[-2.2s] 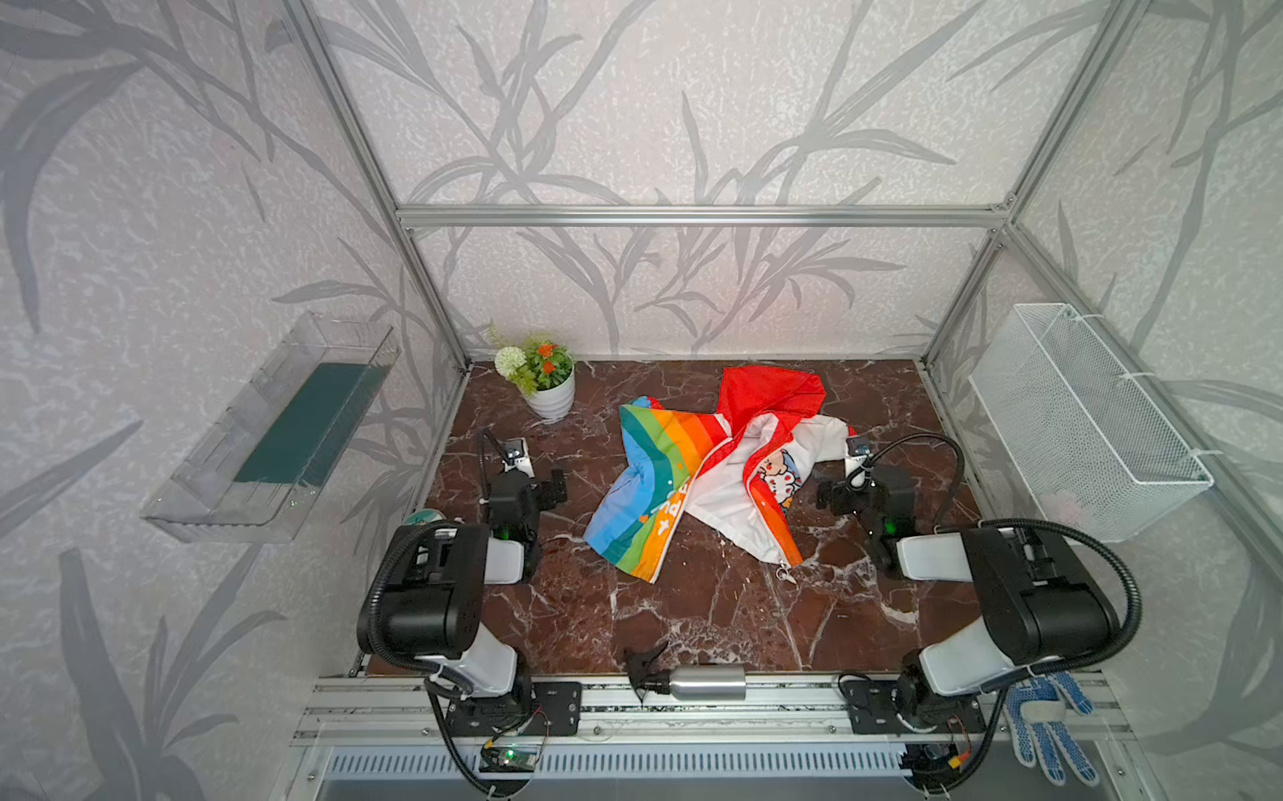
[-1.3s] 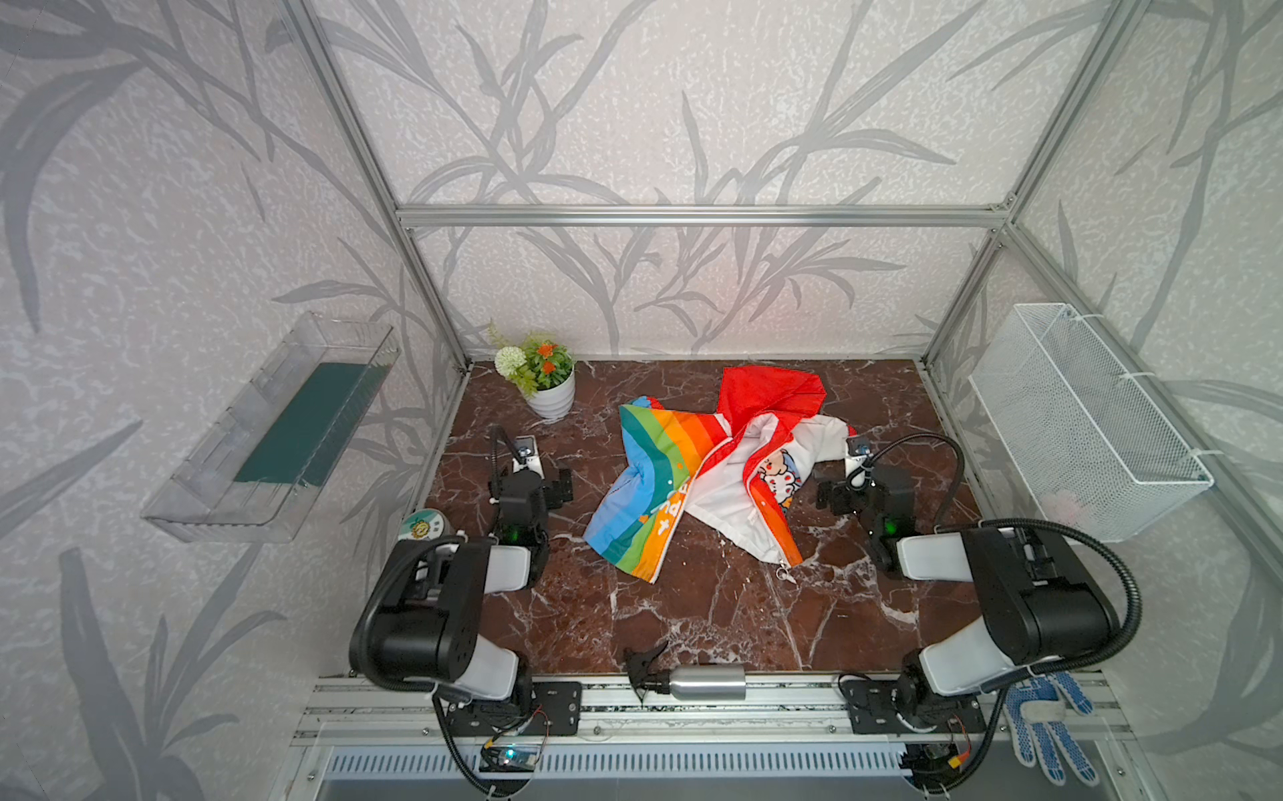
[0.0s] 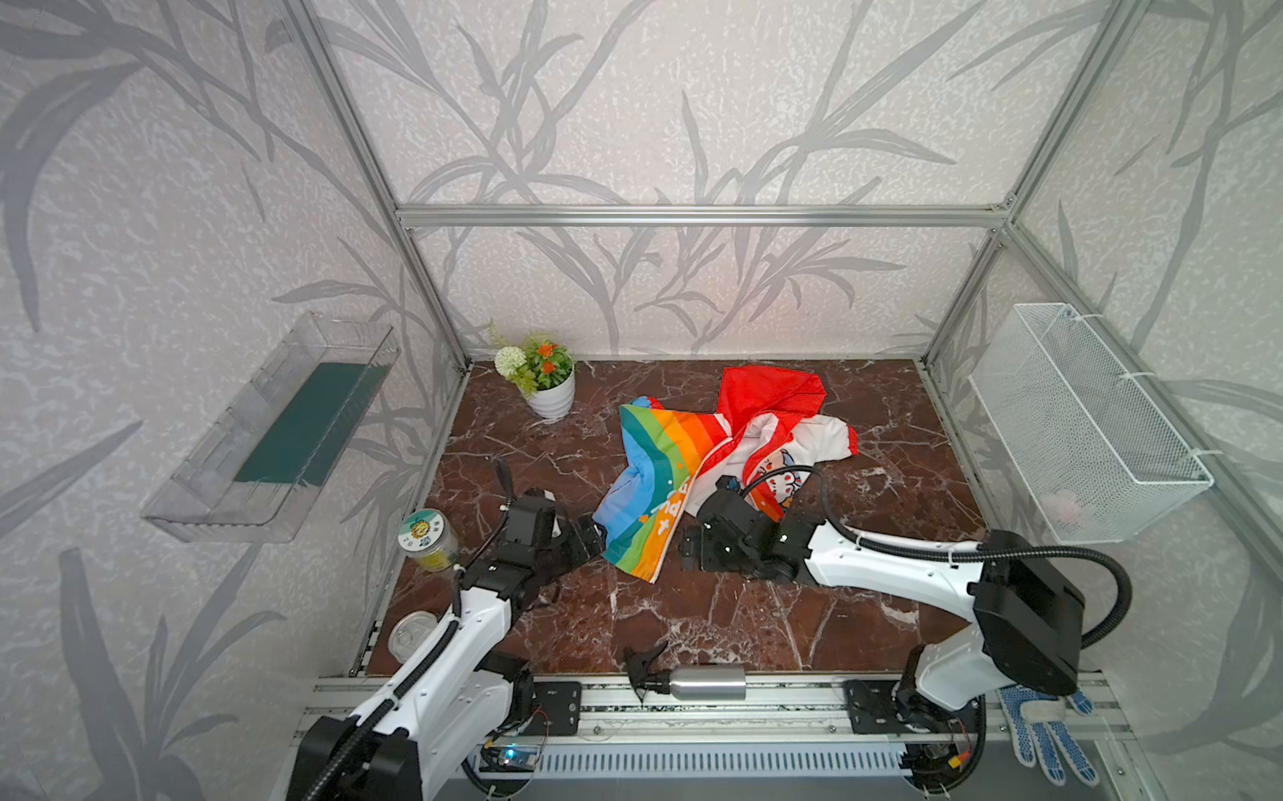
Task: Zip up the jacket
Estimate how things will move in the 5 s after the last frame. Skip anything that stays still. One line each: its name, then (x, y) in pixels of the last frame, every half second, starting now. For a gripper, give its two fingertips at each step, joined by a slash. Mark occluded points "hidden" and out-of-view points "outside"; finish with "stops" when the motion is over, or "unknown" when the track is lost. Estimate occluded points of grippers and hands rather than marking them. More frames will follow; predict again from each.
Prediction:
robot's left gripper: (572, 553)/(605, 531) (588, 556)/(610, 538) (602, 551)/(615, 541) (607, 523)/(607, 523) (609, 508)/(609, 508) (613, 499)/(613, 499) (618, 493)/(618, 493) (619, 487)/(619, 487) (619, 486)/(619, 486) stops
robot's right gripper: (679, 548)/(727, 551) (674, 540)/(722, 545) (661, 539)/(707, 547) (654, 548)/(691, 563) (639, 536)/(664, 555) (641, 531)/(659, 549) (626, 534)/(641, 548) (618, 522)/(634, 533) (625, 514)/(641, 527) (627, 496)/(641, 507) (634, 515)/(645, 522)

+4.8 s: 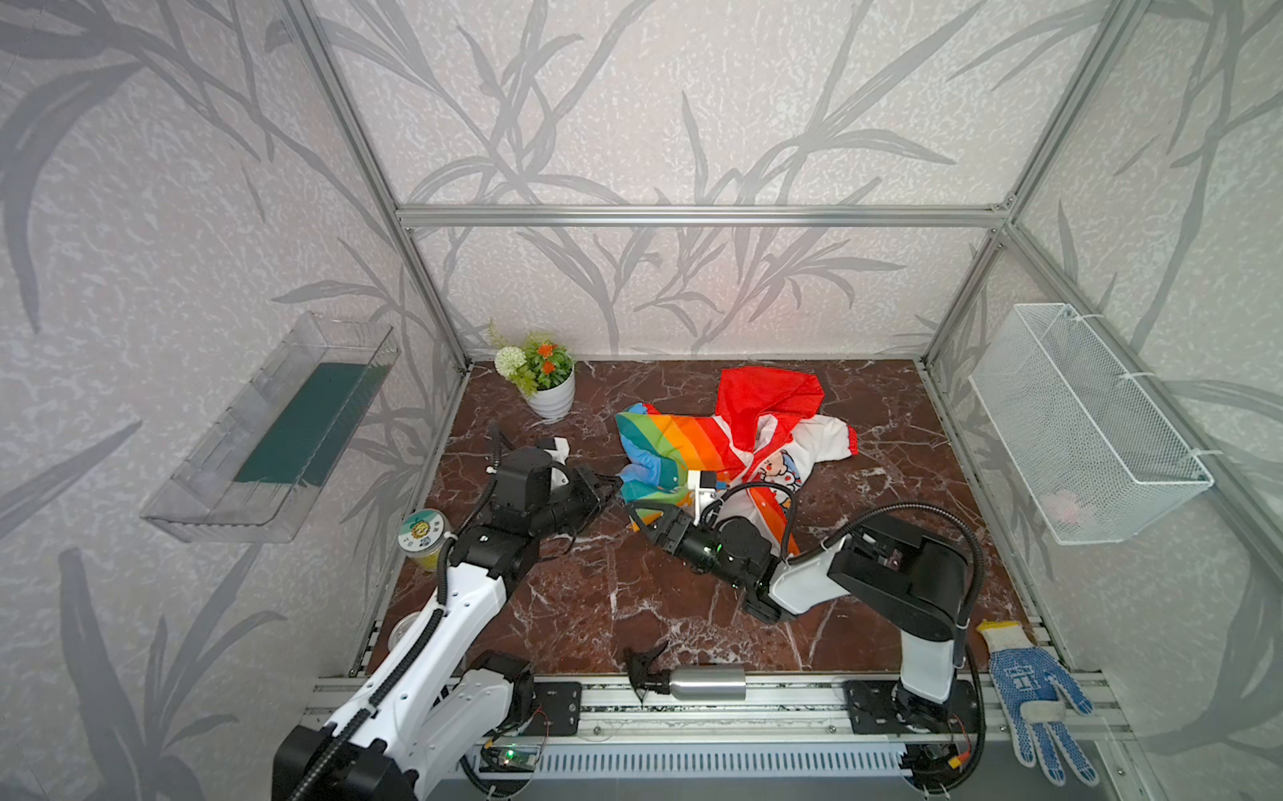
robot's left gripper: (621, 482)/(621, 482) (622, 477)/(622, 477) (619, 488)/(619, 488) (617, 500)/(617, 500) (612, 513)/(626, 496) (621, 530)/(635, 512) (634, 531)/(645, 517) (642, 527)/(650, 517) (652, 489)/(652, 489) (664, 452)/(664, 452) (670, 430)/(670, 430)
robot's right gripper: (627, 507)/(639, 516) (647, 513)/(651, 517) (644, 514)/(655, 526) (653, 490)/(662, 504) (650, 498)/(652, 503) (648, 501)/(650, 507) (646, 503)/(649, 509) (644, 502)/(645, 509) (656, 492)/(662, 509) (685, 473)/(683, 486) (675, 455)/(673, 468)

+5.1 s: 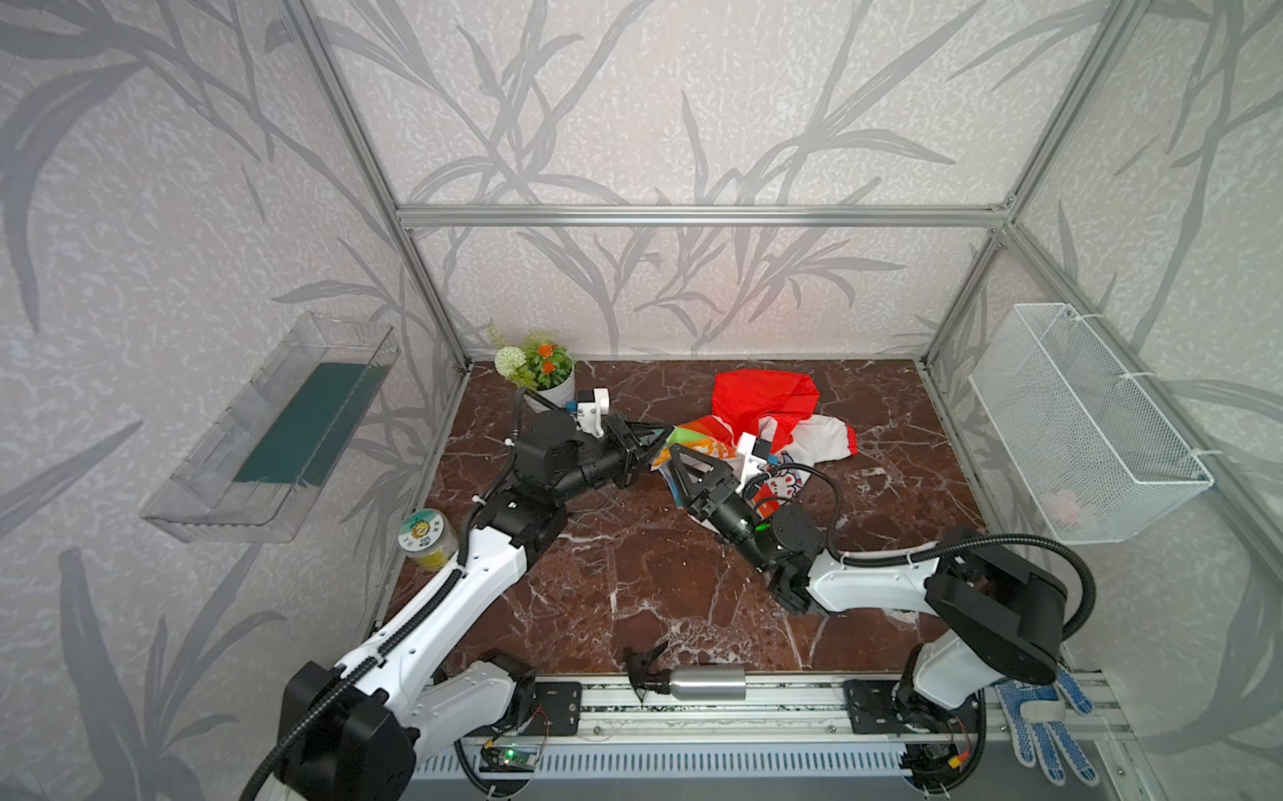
robot's left gripper: (672, 429)/(672, 429) (677, 407)/(677, 407) (684, 399)/(684, 399) (685, 397)/(685, 397) (686, 397)/(686, 397) (687, 400)/(687, 400) (688, 401)/(688, 401) (689, 397)/(689, 397) (689, 396)/(689, 396) (689, 399)/(689, 399) (686, 408)/(686, 408)
robot's right gripper: (671, 449)/(668, 463) (671, 440)/(667, 455) (683, 412)/(674, 429) (683, 408)/(674, 424) (705, 413)/(693, 425) (716, 422)/(703, 436) (687, 411)/(675, 430) (686, 411)/(674, 430) (709, 409)/(692, 424) (715, 407)/(704, 418) (701, 417)/(698, 420)

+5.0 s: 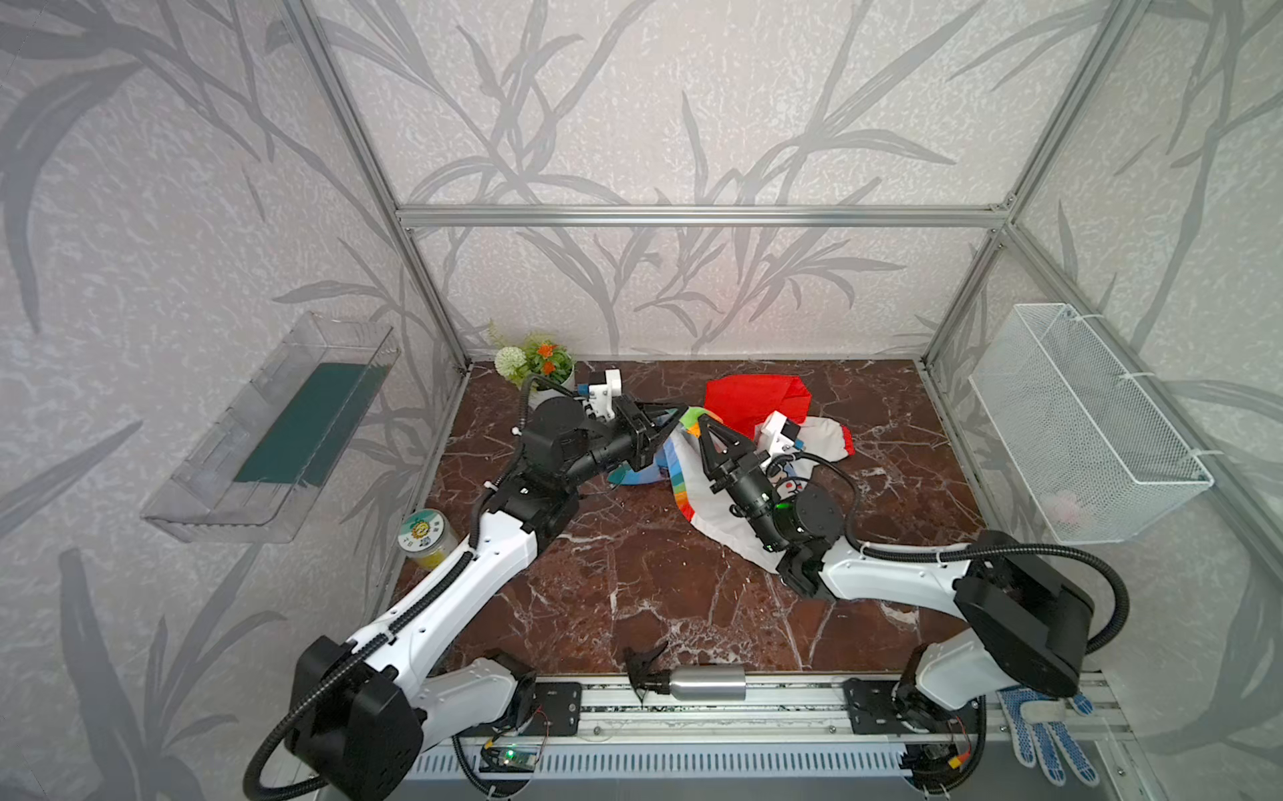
robot's left gripper: (686, 408)/(686, 408) (683, 434)/(683, 434) (684, 456)/(684, 456) (684, 478)/(690, 477) (682, 483)/(694, 483) (660, 517)/(684, 514) (660, 525)/(677, 524) (647, 513)/(647, 513) (637, 509)/(637, 509) stops
robot's right gripper: (701, 417)/(698, 420) (687, 440)/(686, 441) (693, 461)/(692, 462) (689, 467)/(689, 468) (688, 466)/(688, 468) (714, 502)/(724, 522) (734, 544)/(760, 576) (696, 525)/(717, 553) (687, 514)/(700, 536) (685, 513)/(694, 527) (671, 534)/(680, 542)

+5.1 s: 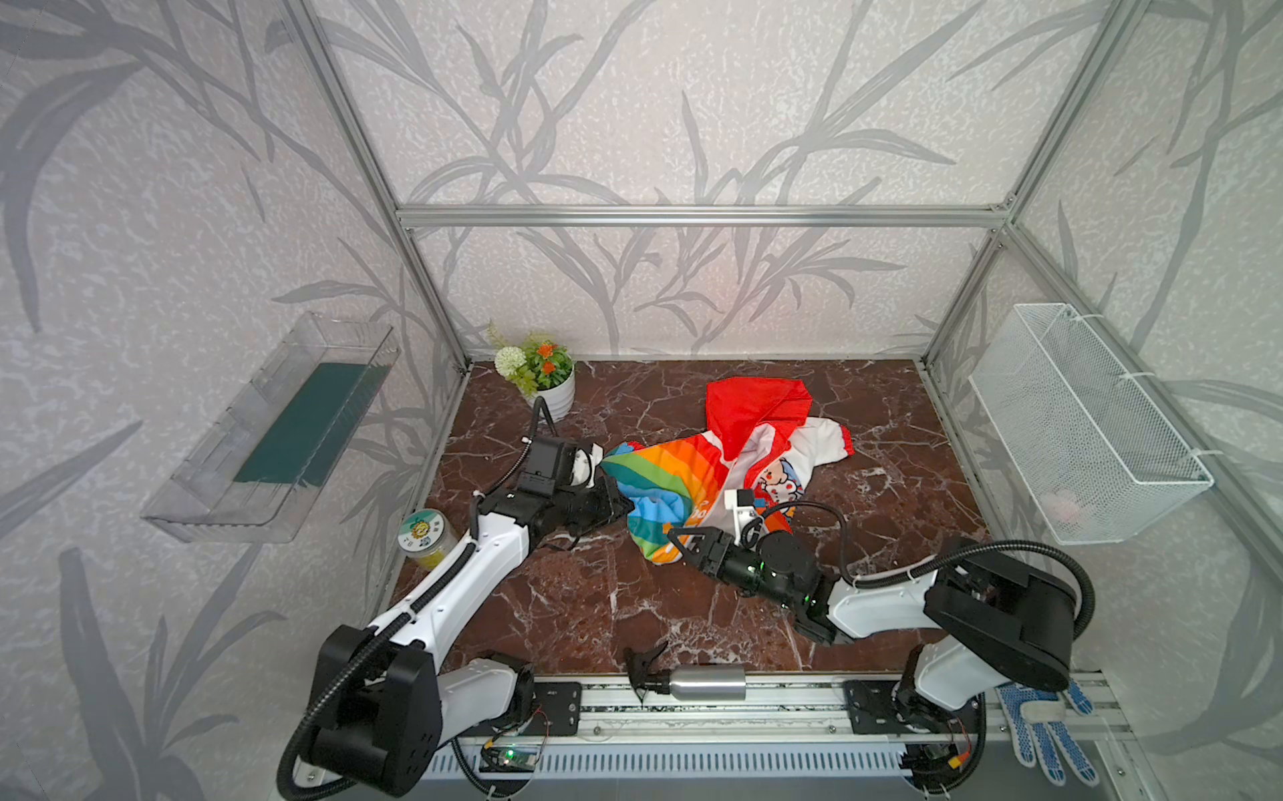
robot's left gripper: (632, 506)/(632, 506) (627, 527)/(628, 527) (619, 527)/(634, 510) (623, 531)/(634, 506) (633, 515)/(638, 490) (637, 506)/(638, 482) (634, 497)/(634, 478) (634, 483)/(634, 483) stops
robot's right gripper: (668, 536)/(676, 543) (685, 522)/(686, 523) (686, 497)/(687, 497) (679, 490)/(680, 490) (685, 477)/(685, 478) (678, 453)/(678, 454) (684, 464)/(684, 465) (676, 471)/(677, 484) (640, 503)/(643, 509) (647, 500)/(648, 501) (648, 477)/(648, 478)

